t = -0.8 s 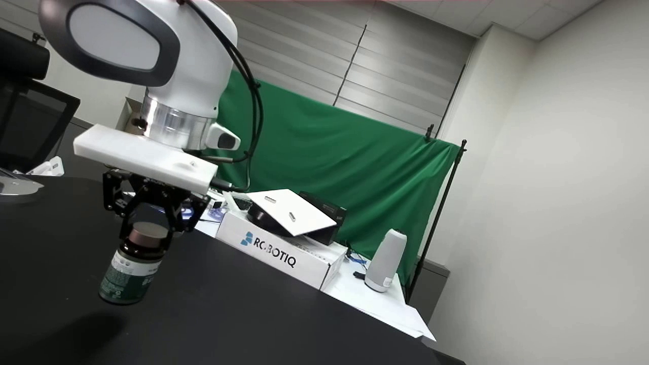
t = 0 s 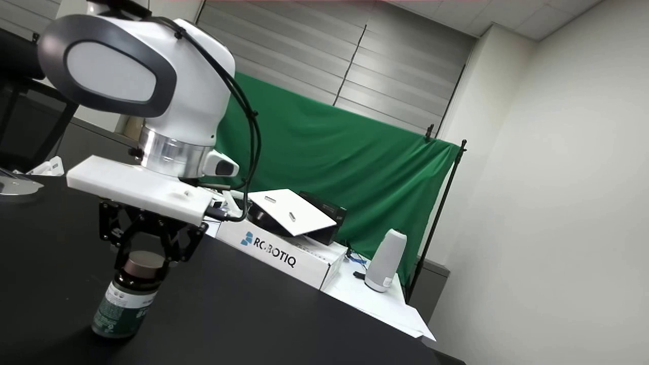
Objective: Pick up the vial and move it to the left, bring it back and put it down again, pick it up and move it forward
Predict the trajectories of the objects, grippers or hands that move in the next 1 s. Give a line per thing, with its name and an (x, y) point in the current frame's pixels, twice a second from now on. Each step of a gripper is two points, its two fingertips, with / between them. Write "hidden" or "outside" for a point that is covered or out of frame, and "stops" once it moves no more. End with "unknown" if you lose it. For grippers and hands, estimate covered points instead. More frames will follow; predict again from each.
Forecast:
gripper: (161, 277)/(123, 267) (180, 265)/(122, 249) (204, 229)/(149, 215)

